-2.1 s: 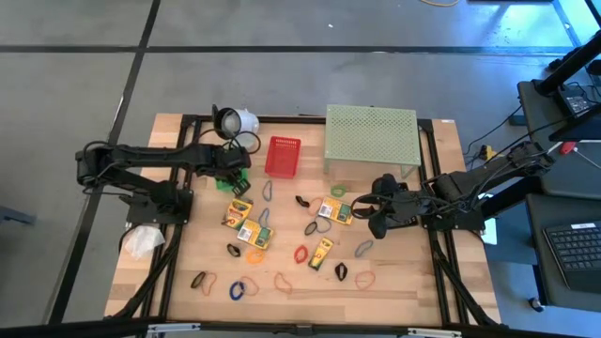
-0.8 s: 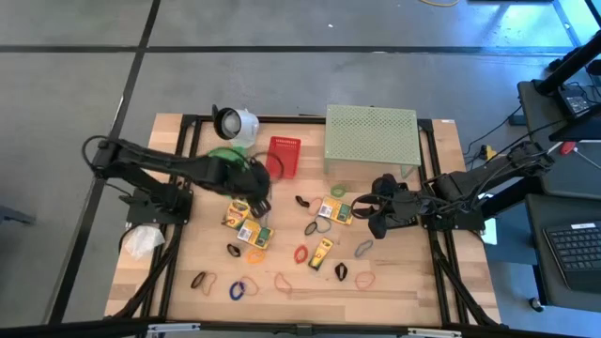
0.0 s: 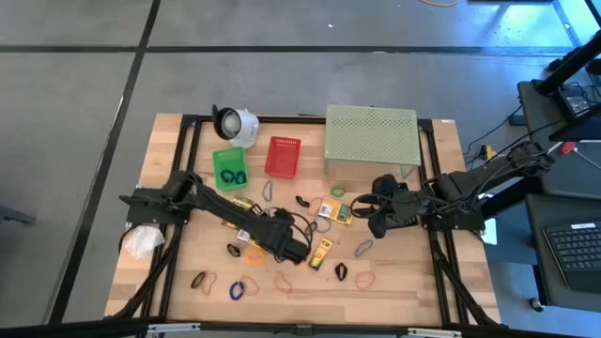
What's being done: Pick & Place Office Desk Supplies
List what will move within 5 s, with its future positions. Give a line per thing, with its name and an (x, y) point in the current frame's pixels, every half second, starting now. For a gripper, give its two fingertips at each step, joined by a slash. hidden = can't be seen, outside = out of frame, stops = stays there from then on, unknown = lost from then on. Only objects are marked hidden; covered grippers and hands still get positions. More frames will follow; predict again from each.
yellow crayon box with barcode: (254, 234) (254, 234) (254, 234) (256, 230) (264, 226) (277, 222) (290, 210) hidden hidden hidden hidden
grey hair tie: hidden (264, 218) (264, 218) (264, 216) (271, 216) hidden hidden hidden (297, 212) stops
robot's left gripper: (265, 223)/(272, 232) (266, 234)/(274, 241) (264, 235)/(271, 242) (264, 233)/(264, 233) (272, 237)/(272, 237) (291, 226)/(291, 226) (295, 214)/(295, 214) (298, 181)/(298, 181) (281, 147)/(281, 147) stops

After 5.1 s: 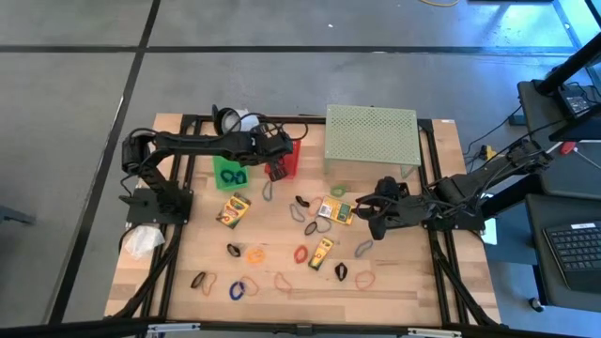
robot's left gripper: (278, 151)/(278, 151) (279, 156)/(279, 156) (279, 161)/(280, 164) (279, 155)/(279, 166) (274, 173)/(276, 184) (277, 191)/(278, 203) (293, 212)/(292, 223) (295, 215)/(293, 225) (297, 216)/(295, 226) (294, 220)/(294, 220) (292, 226)/(292, 226)

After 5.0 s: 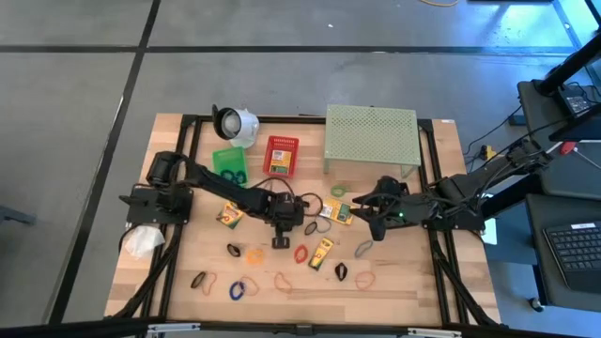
robot's left gripper: (292, 226)/(292, 226) (304, 220)/(304, 220) (316, 219)/(316, 219) (317, 223)/(317, 223) (320, 220)/(320, 220) (322, 222)/(322, 222) (321, 225)/(321, 225) (320, 218)/(320, 218) (304, 188)/(306, 199) (287, 191)/(290, 202) (272, 191)/(276, 200)
robot's right gripper: (349, 211)/(352, 201) (347, 211)/(349, 199) (332, 219)/(334, 201) (322, 224)/(324, 205) (322, 224)/(323, 204) (312, 225)/(313, 206) (304, 226)/(304, 222) (306, 224)/(306, 223) (334, 198)/(334, 198) (388, 191)/(388, 191) (396, 198)/(396, 198)

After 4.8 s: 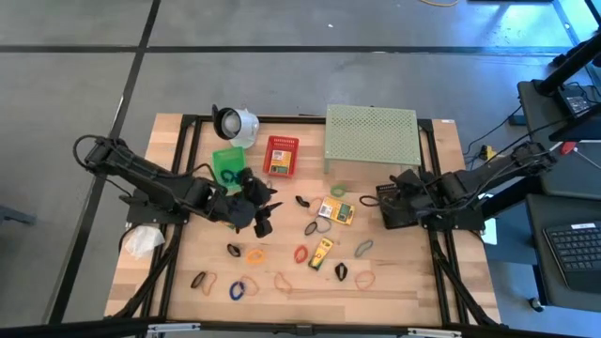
robot's right gripper: (396, 196)/(396, 196) (394, 201)/(394, 201) (394, 210)/(394, 209) (390, 208)/(398, 206) (365, 209)/(372, 203) (360, 243)/(362, 233) (361, 252)/(360, 239) (363, 253)/(361, 238) (364, 253)/(362, 239) (364, 250)/(364, 246) (365, 246)/(365, 246)

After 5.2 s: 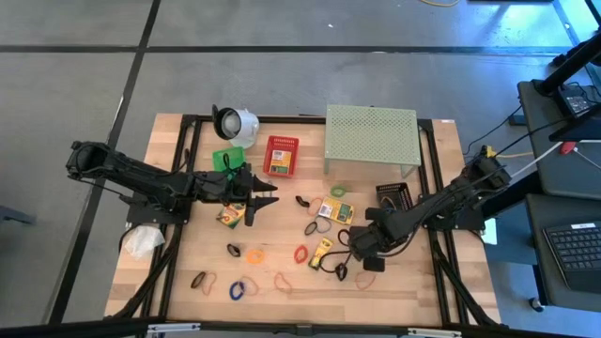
robot's right gripper: (367, 242)/(367, 242) (382, 217)/(382, 217) (396, 199)/(396, 199) (397, 206)/(397, 206) (393, 212)/(393, 212) (393, 216)/(395, 214) (391, 214)/(401, 207) (390, 208)/(399, 202) (392, 205)/(401, 200) stops

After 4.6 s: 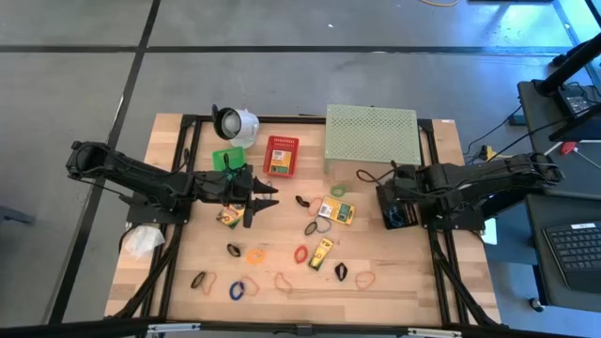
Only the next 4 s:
robot's right gripper: (390, 197)/(401, 196) (392, 201)/(403, 199) (390, 205)/(399, 203) (391, 194)/(401, 193) (380, 189)/(389, 185) (365, 208)/(367, 197) (353, 221)/(352, 211) stops

